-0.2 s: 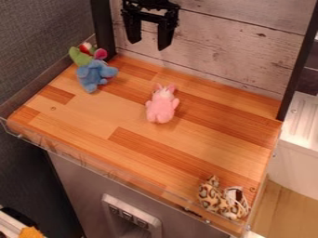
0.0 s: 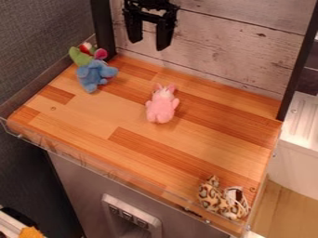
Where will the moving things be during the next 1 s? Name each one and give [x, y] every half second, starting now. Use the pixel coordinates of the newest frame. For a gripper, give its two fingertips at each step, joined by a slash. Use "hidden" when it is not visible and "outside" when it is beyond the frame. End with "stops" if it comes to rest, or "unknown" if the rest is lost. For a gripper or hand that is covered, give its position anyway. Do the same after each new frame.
gripper: [136, 41]/[162, 49] [123, 42]/[131, 48] [112, 40]/[111, 45]

